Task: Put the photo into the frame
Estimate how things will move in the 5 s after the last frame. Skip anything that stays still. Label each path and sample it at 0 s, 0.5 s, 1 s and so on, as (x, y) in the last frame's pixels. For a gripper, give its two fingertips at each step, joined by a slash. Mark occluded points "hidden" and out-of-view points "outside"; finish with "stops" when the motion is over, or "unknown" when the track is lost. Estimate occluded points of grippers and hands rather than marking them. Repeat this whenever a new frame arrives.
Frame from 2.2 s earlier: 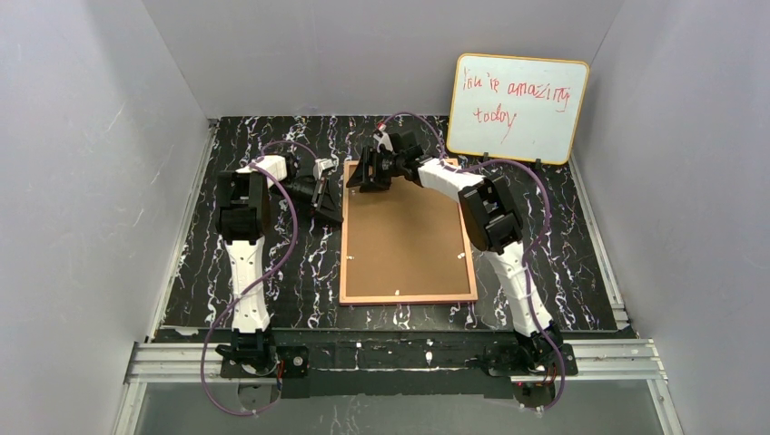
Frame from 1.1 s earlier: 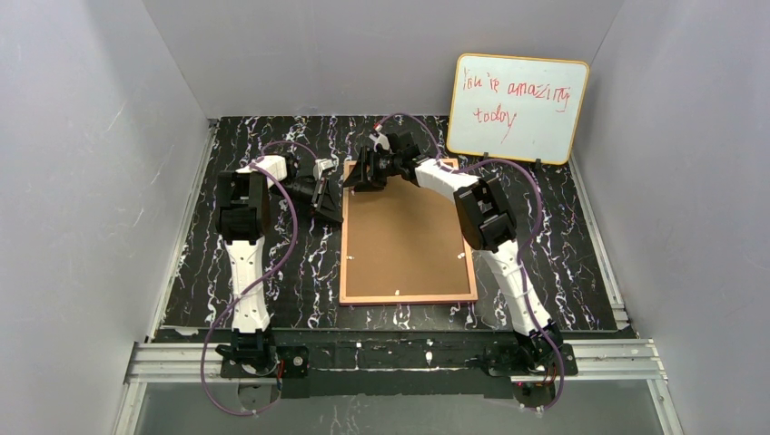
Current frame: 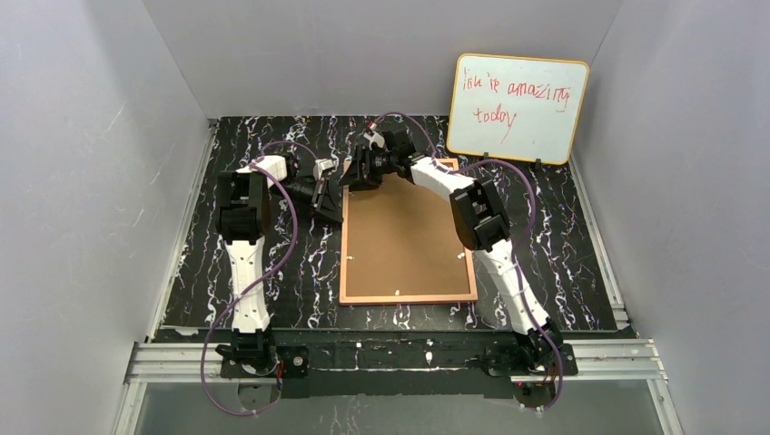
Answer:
pink picture frame with photo: (404, 228) (404, 228) (404, 228) (406, 228) (401, 227) (383, 229) (358, 237) (354, 238) (354, 238) (373, 245) (389, 250)
left gripper: (339, 222)/(342, 219) (330, 232)/(333, 228) (326, 257)/(330, 253) (324, 269)/(329, 265) (325, 276)/(330, 272) (328, 281)/(333, 278) (330, 284)/(335, 282) (279, 210)/(285, 205) (256, 221)/(262, 218) (274, 243)/(279, 239) (289, 246)/(294, 243)
right gripper: (339, 184)/(350, 190) (394, 148)/(410, 165) (428, 173)/(454, 188) (440, 170)/(465, 189) (437, 171)/(462, 189) (414, 166)/(439, 181) (394, 149)/(416, 163) (427, 194)/(450, 209) (432, 236)/(456, 253) (434, 235)/(462, 251) (433, 183)/(455, 199)

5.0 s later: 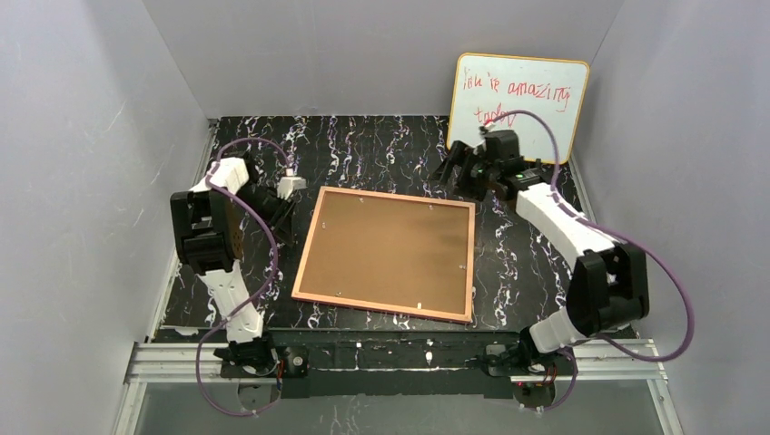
left gripper: (290, 246)/(295, 243) (301, 253)/(305, 249) (302, 256)/(306, 252) (302, 257)/(306, 254) (302, 257)/(306, 254) (302, 257)/(306, 254) (302, 257)/(306, 254) (298, 253)/(302, 249) (285, 238)/(288, 233) (276, 239)/(280, 234) (271, 238)/(276, 233)
right gripper: (433, 179)/(455, 195) (345, 218)/(366, 223) (320, 225)/(337, 231) (317, 223)/(332, 229) (314, 222)/(327, 229) (312, 221)/(324, 228) (310, 220)/(322, 227) (314, 224)/(327, 229) (335, 262)/(351, 260) (357, 310)/(368, 315) (363, 310)/(374, 323)

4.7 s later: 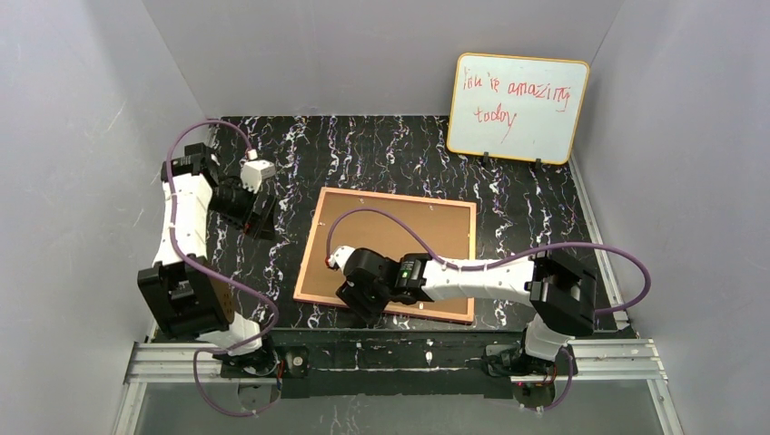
pink picture frame with photo: (390, 250) (390, 250) (391, 253) (387, 251) (383, 242) (386, 232) (389, 225) (390, 219) (389, 214) (387, 209) (376, 182)
left gripper: (271, 239)/(276, 234) (272, 237)/(277, 232) (276, 256)/(281, 250) (275, 278)/(285, 269) (275, 282)/(288, 244) (288, 246)/(302, 221) (301, 221)/(312, 208) (303, 213)/(313, 201) (303, 214)/(313, 196) (303, 215)/(313, 190) (244, 170)/(263, 145)
right gripper: (361, 312)/(372, 324) (364, 309)/(375, 322) (368, 308)/(376, 321) (361, 297)/(367, 309) (352, 272)/(357, 281) (351, 250)/(360, 256) (349, 237)/(363, 240) (364, 248)/(378, 263) (370, 244)/(383, 260) (375, 238)/(387, 255) (363, 156)/(371, 168)

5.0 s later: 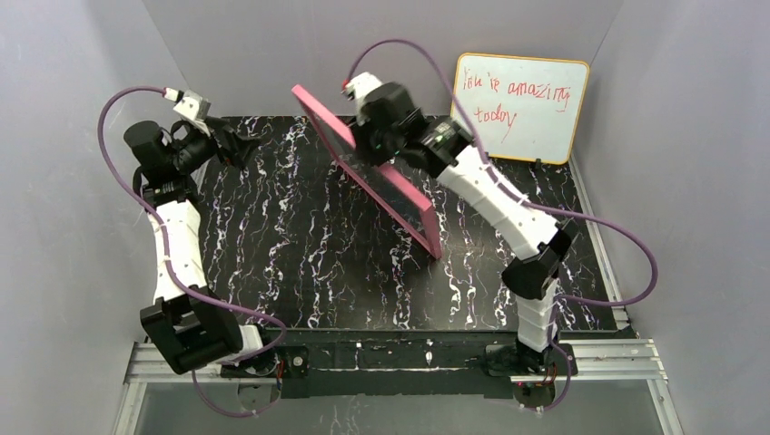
pink picture frame with photo: (375, 179) (396, 177) (393, 206) (384, 221) (381, 200) (373, 213) (369, 221) stops
left gripper: (241, 167)/(260, 142) (263, 195)/(274, 184) (271, 218)/(279, 212) (275, 234)/(281, 229) (276, 239)/(282, 234) (276, 242)/(282, 237) (278, 245)/(284, 240) (280, 244)/(286, 240) (283, 243)/(289, 233) (285, 243)/(292, 225) (302, 253)/(308, 233)
right gripper: (362, 150)/(371, 162) (419, 143)/(426, 143) (433, 185)/(440, 187) (434, 219)/(441, 224) (426, 207)/(434, 213) (420, 213)/(428, 219) (417, 218)/(426, 224) (426, 214)/(442, 229) (463, 214)/(485, 231) (499, 222)/(524, 233) (503, 229)/(529, 240)

